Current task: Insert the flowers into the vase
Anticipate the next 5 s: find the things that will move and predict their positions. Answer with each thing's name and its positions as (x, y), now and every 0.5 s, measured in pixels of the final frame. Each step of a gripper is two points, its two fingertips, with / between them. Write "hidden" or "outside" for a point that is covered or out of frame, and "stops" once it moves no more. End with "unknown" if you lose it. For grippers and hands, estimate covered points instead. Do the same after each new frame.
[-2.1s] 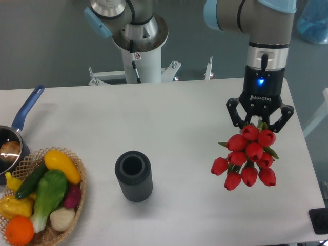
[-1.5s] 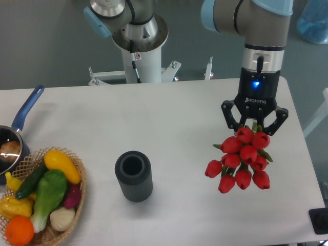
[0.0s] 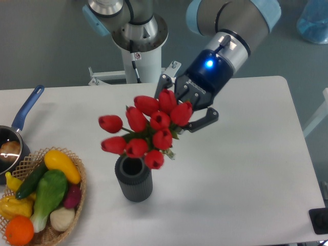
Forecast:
red tulip bouquet: (146, 130) (121, 124) (102, 130) (93, 139) (89, 143) (91, 143) (101, 145) (110, 147) (110, 153) stops
gripper: (164, 142)/(149, 130) (144, 136)/(130, 123) (122, 142)/(110, 128) (113, 151)/(101, 136) (111, 157)/(100, 142) (110, 153)/(99, 138) (119, 155)/(108, 141) (127, 158)/(116, 144) (126, 163)/(116, 149) stops

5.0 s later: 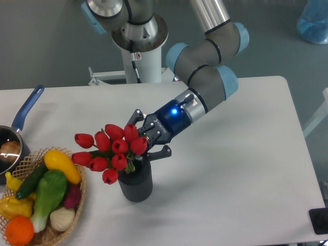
red tulip bouquet: (112, 153) (113, 152) (115, 155) (118, 156) (121, 154) (121, 157) (122, 156) (121, 156) (121, 156) (121, 156) (121, 153)
gripper: (126, 162)/(117, 150) (129, 162)/(119, 149) (130, 163)/(119, 149) (133, 165)/(120, 146) (144, 169)/(123, 142) (148, 171)/(127, 145) (155, 173)/(134, 148) (161, 169)/(140, 146) (174, 164)/(153, 143) (229, 137)/(200, 124) (276, 73)/(243, 71)

